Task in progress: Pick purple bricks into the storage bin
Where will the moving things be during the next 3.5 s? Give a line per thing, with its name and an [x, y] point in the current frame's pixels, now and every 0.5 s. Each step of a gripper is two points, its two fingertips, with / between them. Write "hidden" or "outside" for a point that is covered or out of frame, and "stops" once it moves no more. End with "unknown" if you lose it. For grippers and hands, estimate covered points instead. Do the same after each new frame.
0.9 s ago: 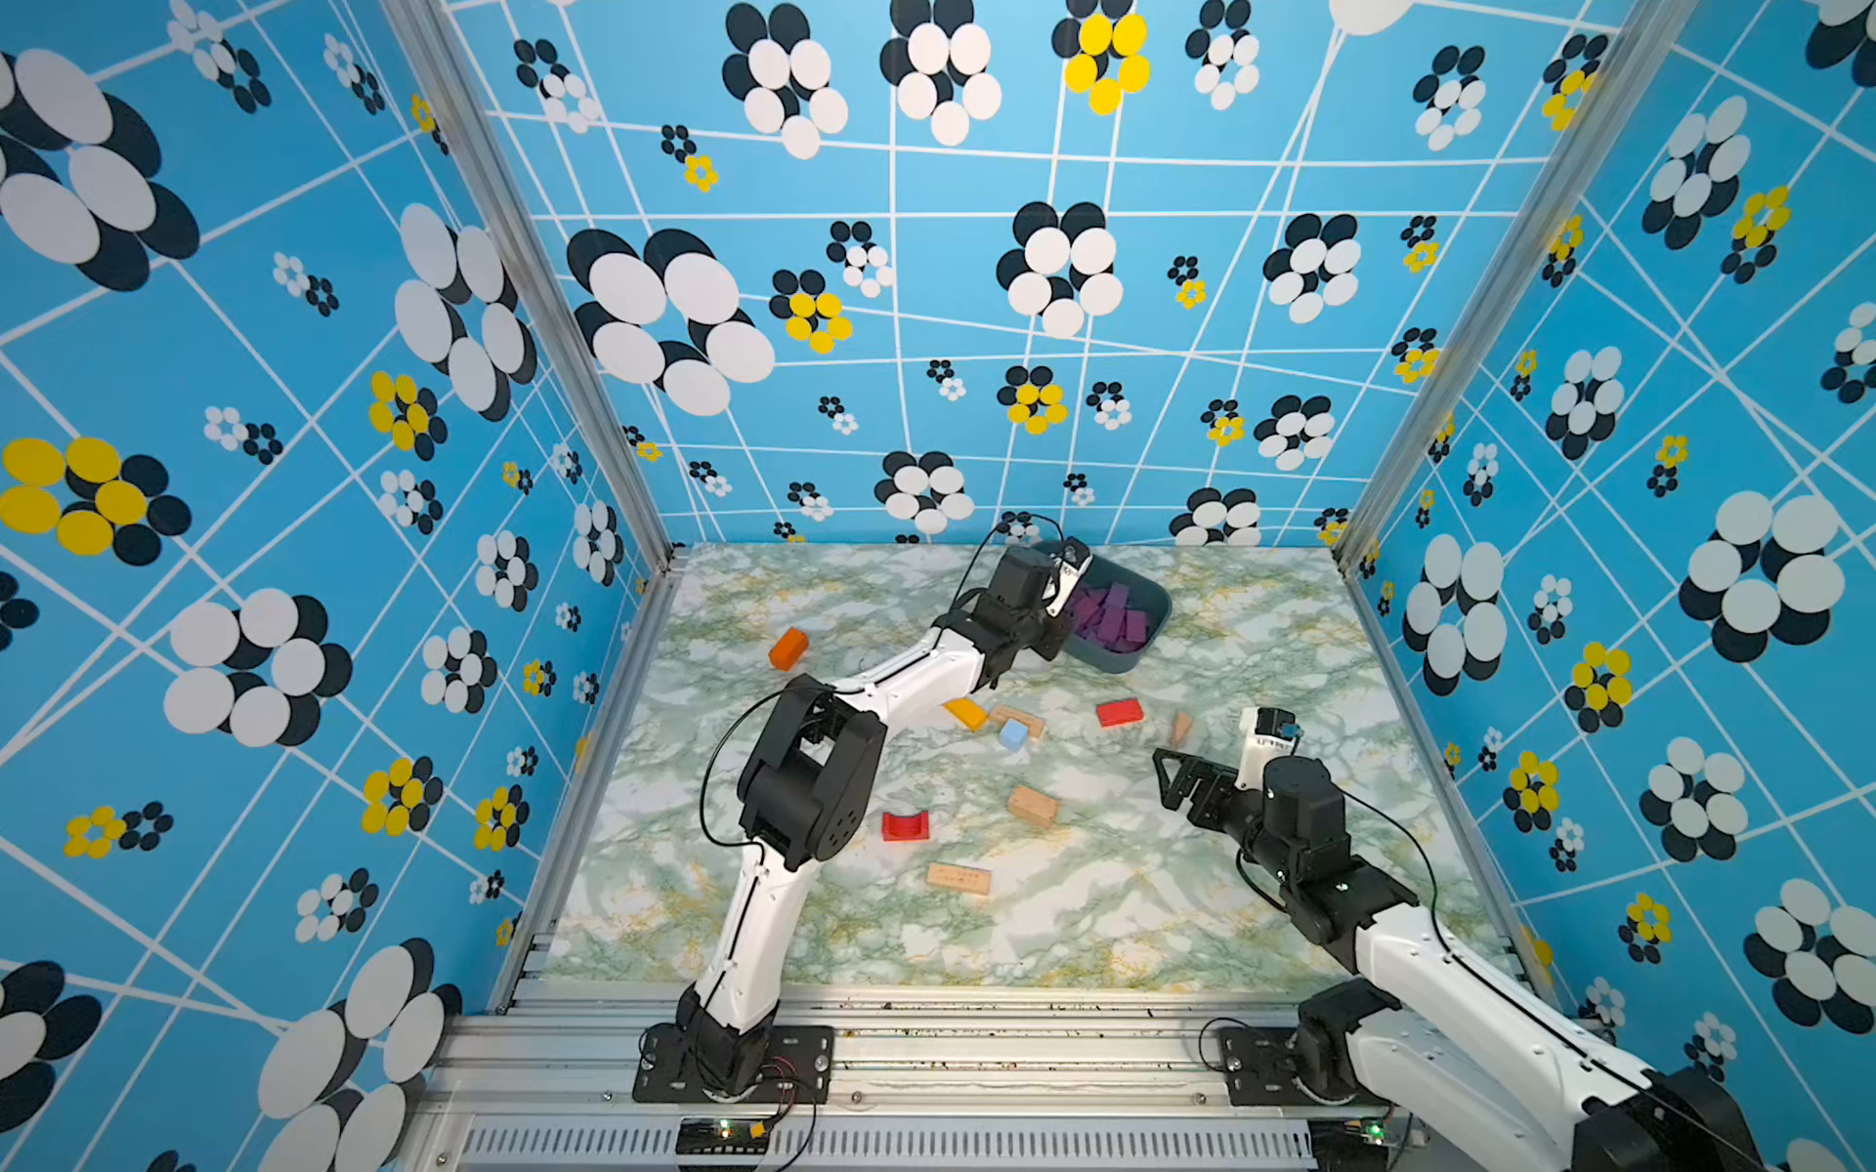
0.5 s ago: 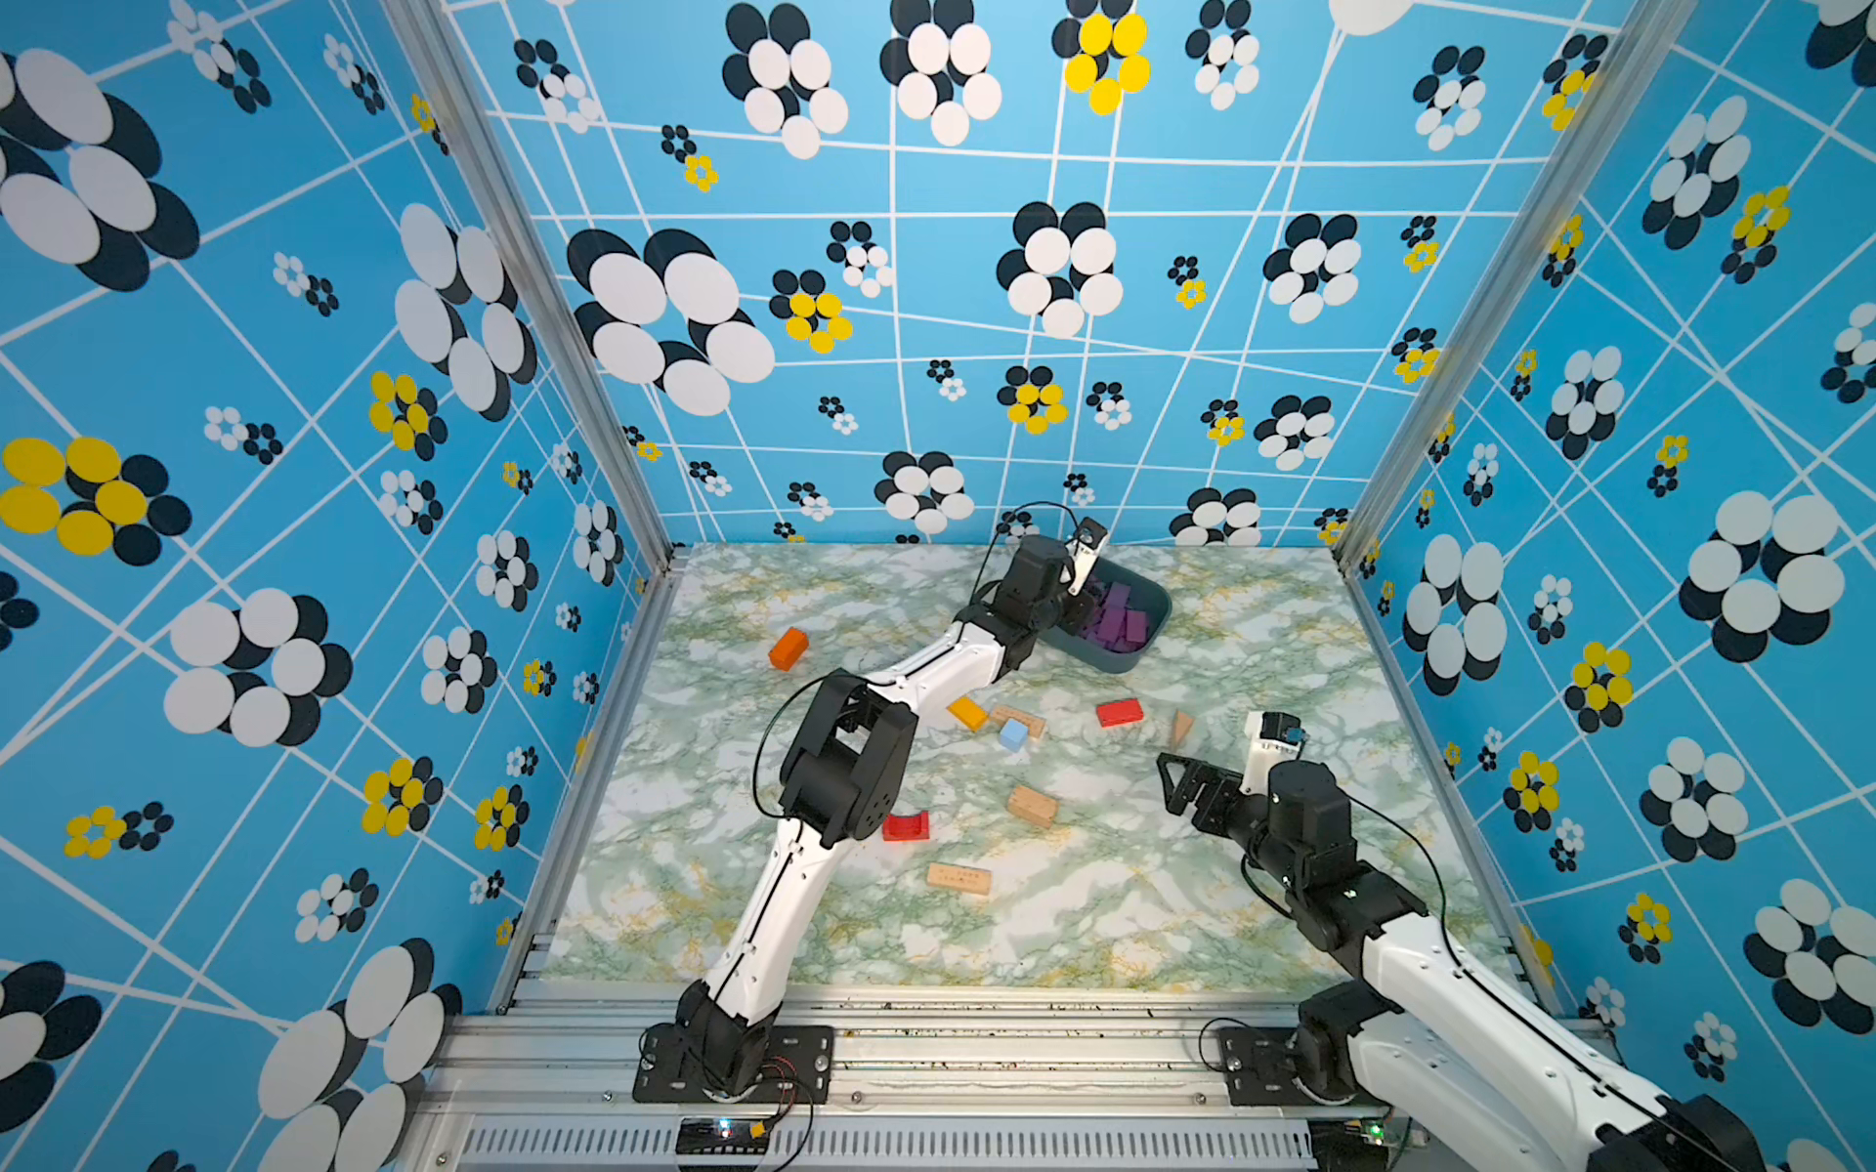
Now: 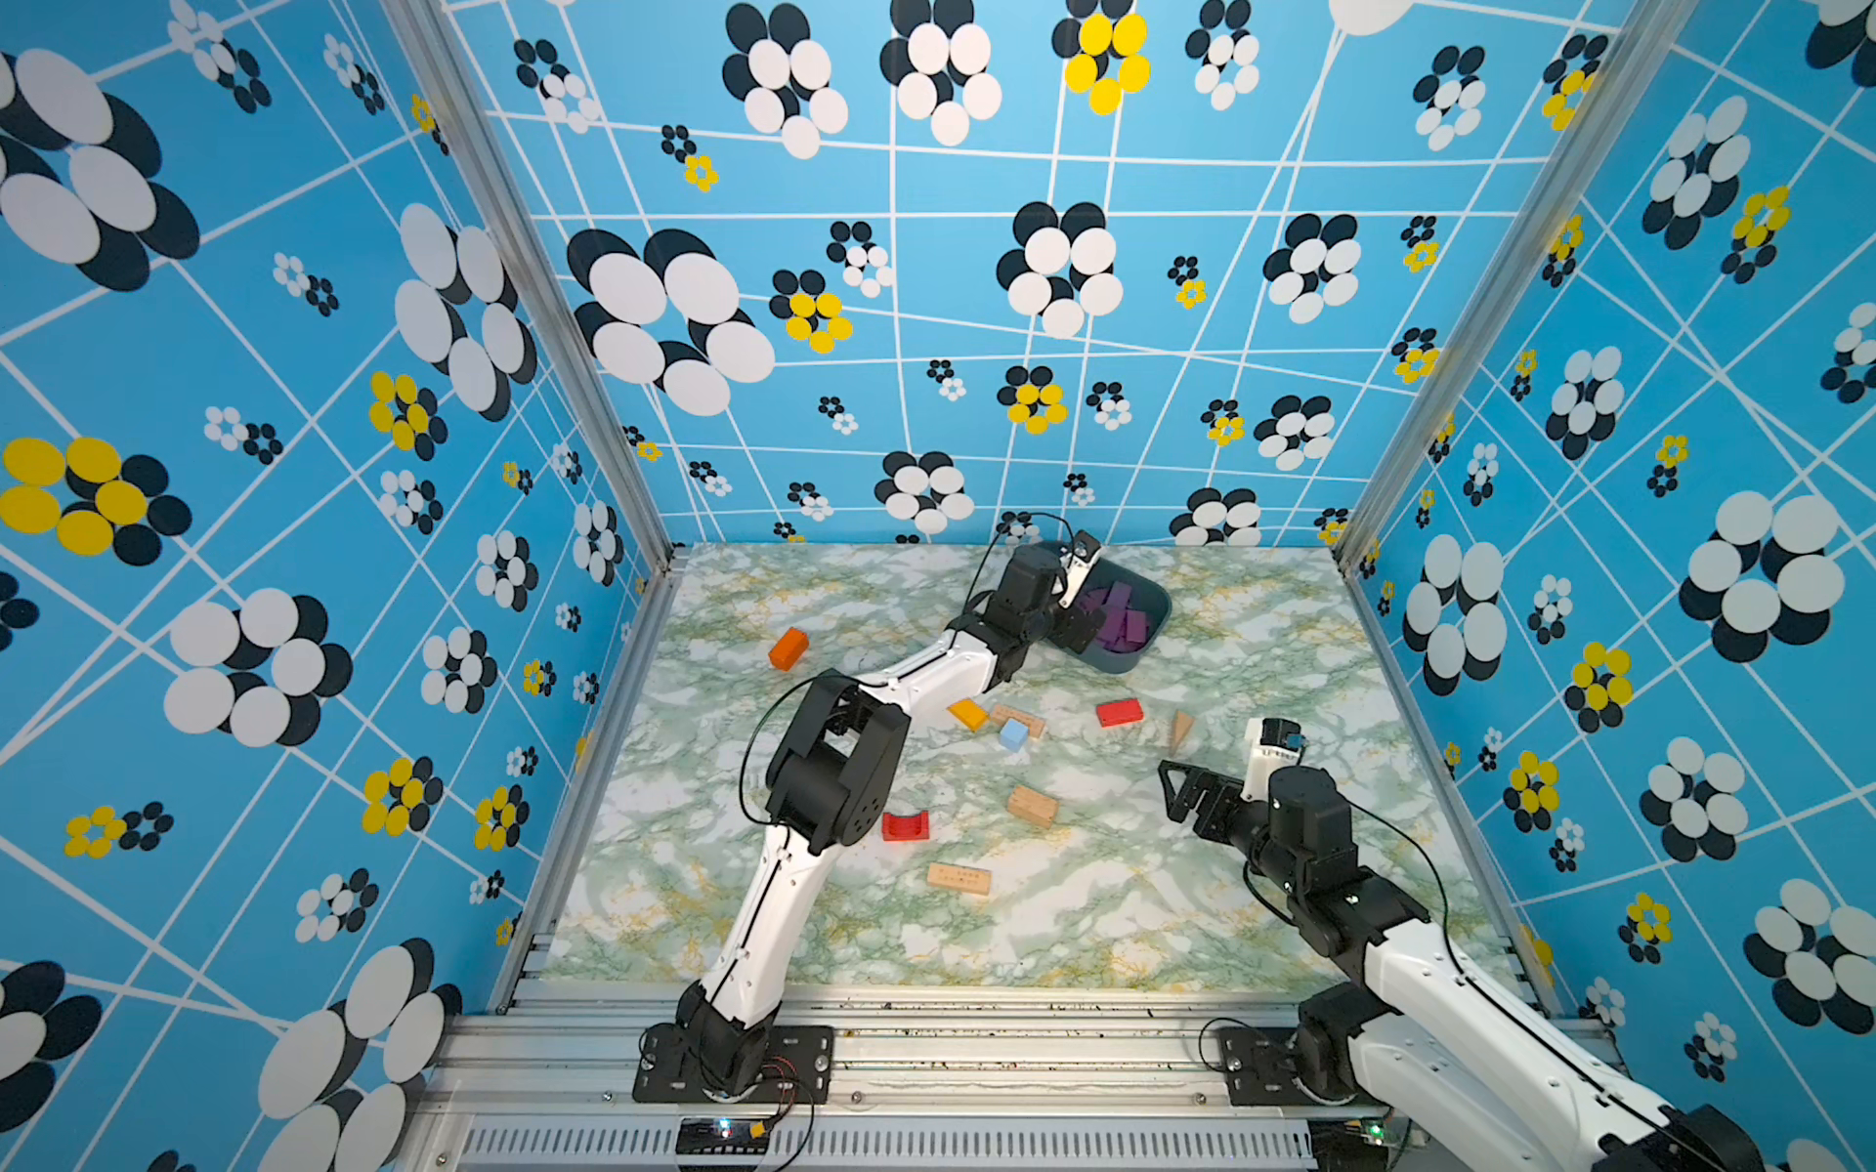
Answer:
robot's left gripper: [1050, 568]/[1103, 607] [945, 572]/[1013, 612] [824, 652]/[896, 672] [741, 677]/[816, 679] [746, 685]/[820, 689] [755, 708]/[825, 711] stops
robot's right gripper: [1163, 766]/[1221, 783] [1187, 736]/[1259, 747] [1250, 721]/[1330, 737] [1246, 693]/[1321, 709] stops

